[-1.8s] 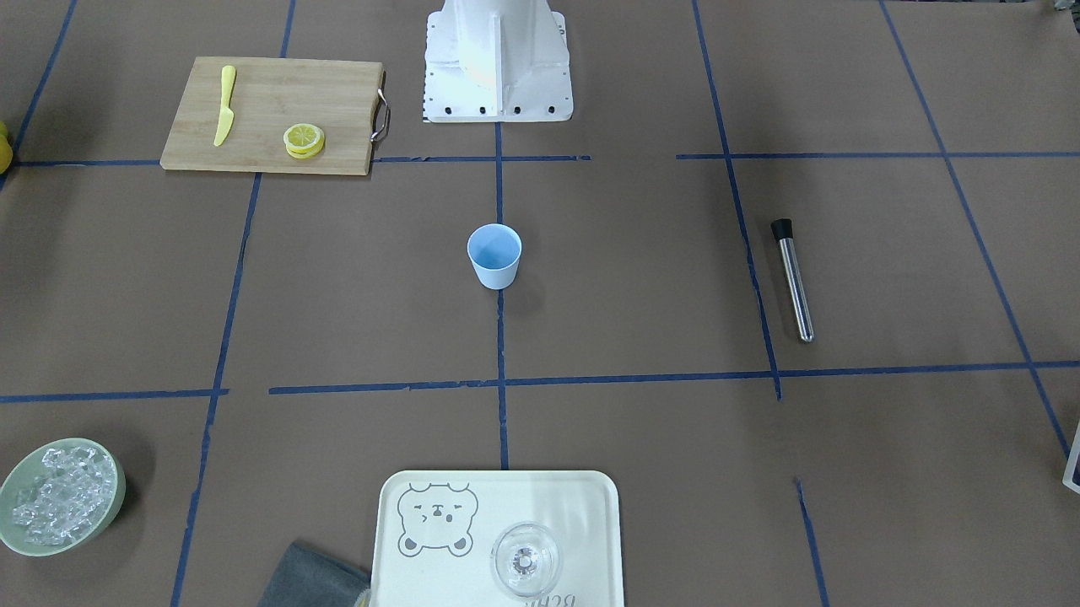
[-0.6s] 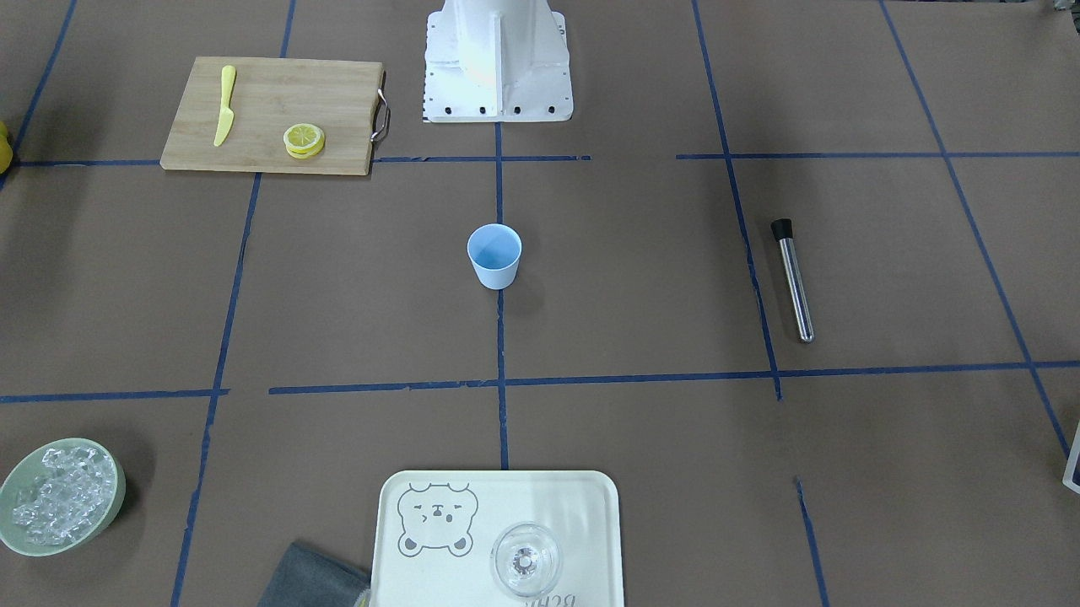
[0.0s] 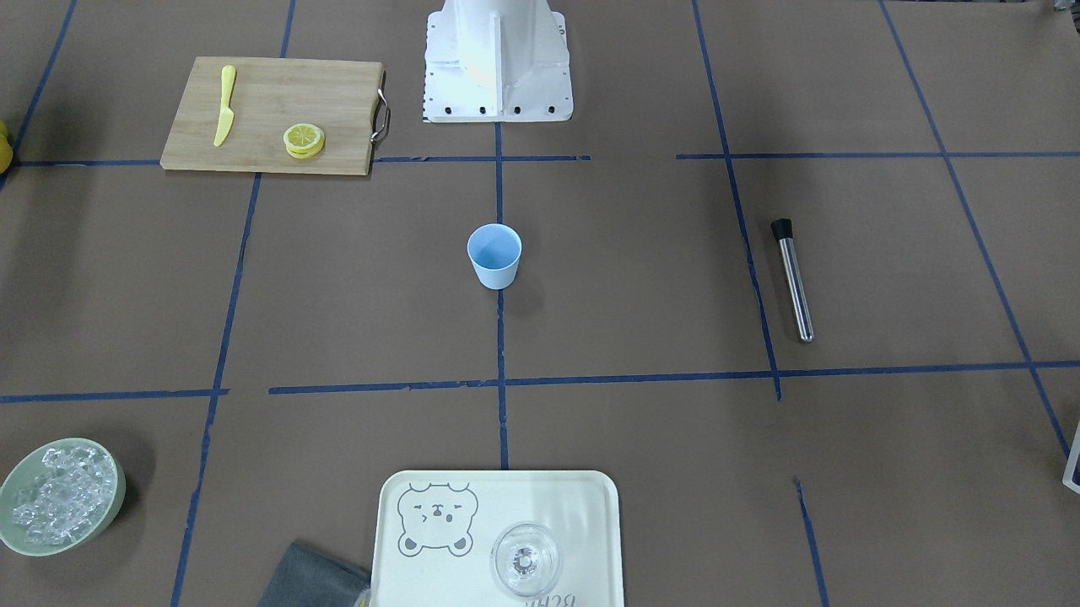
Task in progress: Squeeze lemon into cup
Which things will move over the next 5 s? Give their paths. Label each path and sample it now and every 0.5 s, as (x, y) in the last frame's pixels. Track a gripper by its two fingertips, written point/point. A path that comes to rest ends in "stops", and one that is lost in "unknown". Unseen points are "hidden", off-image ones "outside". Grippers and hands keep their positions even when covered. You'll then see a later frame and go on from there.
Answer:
robot's right gripper: outside outside (141, 186)/(66, 202) (285, 156)/(224, 158) (327, 134)/(272, 134) (323, 137)/(268, 135) (331, 143)/(279, 144) (334, 142)/(282, 144) (324, 149)/(285, 150) (318, 148)/(285, 149) (320, 130)/(286, 131)

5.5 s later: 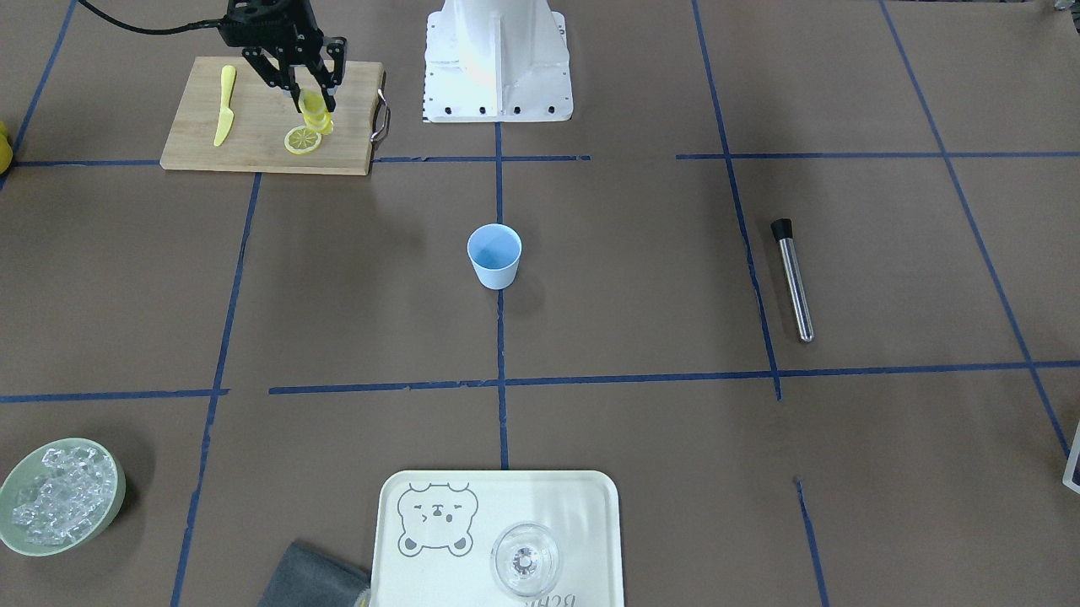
yellow lemon slices: (316, 111) (372, 133) (428, 155) (463, 191) (492, 230) (496, 242) (495, 250) stops
robot's right gripper: (330, 112)/(303, 112) (393, 106)/(364, 105) (441, 150)/(411, 148) (492, 205)/(462, 201) (509, 241)/(480, 238) (492, 246)/(489, 246) (492, 248)/(488, 248) (509, 247)/(471, 243) (495, 253)/(429, 251) (346, 284)/(268, 292) (87, 301)/outside

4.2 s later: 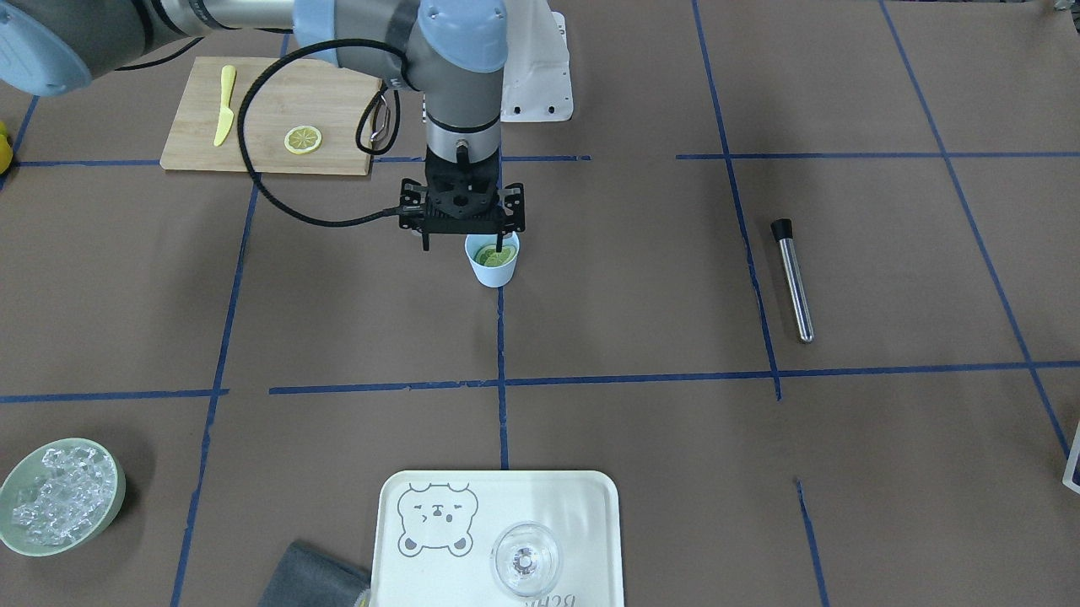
robot's left gripper: outside outside outside outside/(1015, 233) (967, 299)/(904, 274) (875, 316)/(830, 309) (840, 320)/(804, 315) (827, 319)/(792, 313) (820, 321)/(785, 315) (807, 319)/(790, 316) (797, 315)/(780, 311)
robot's right gripper: (462, 262)/(392, 263) (270, 294)/(186, 306) outside outside outside stops

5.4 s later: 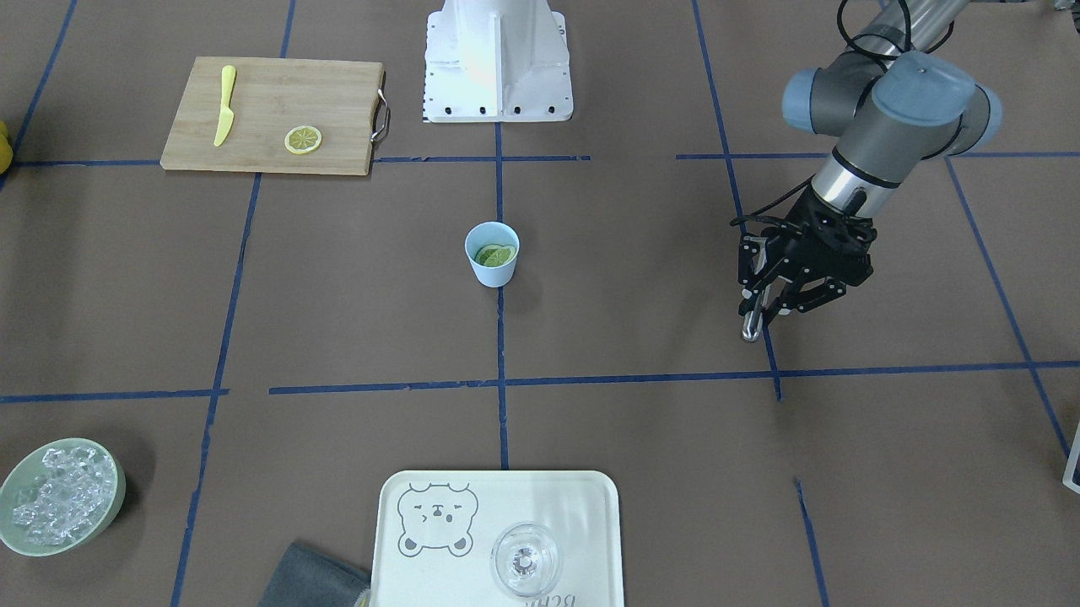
steel muddler with black tip: (758, 285) (729, 279) (656, 253) (577, 224) (506, 201) (486, 221) (484, 225) (479, 217) (473, 207) (486, 210) (529, 234)
robot's left gripper: (762, 322)/(743, 313) (712, 314)/(693, 299) (658, 261)/(641, 241) (562, 200)/(549, 179) (501, 195)/(489, 174) (482, 213)/(470, 194) (478, 221)/(467, 203) (482, 231)/(470, 214) (474, 220)/(462, 203) (470, 193)/(457, 174) (482, 218)/(464, 200)

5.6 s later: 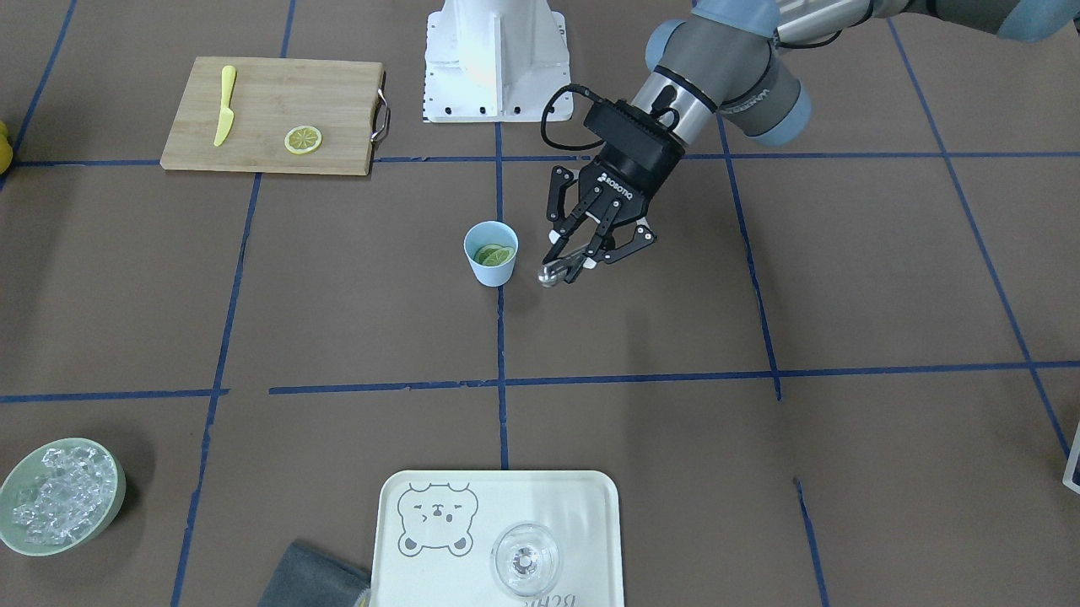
steel muddler with black tip: (575, 260) (680, 268) (762, 274) (801, 275) (808, 279) (805, 285) stops
robot's left gripper: (563, 279)/(545, 265) (692, 306)/(671, 297) (778, 314)/(758, 314) (821, 313)/(802, 315) (827, 321)/(808, 323) (828, 324)/(799, 326) (873, 318)/(806, 319) outside/(1040, 296) outside outside outside

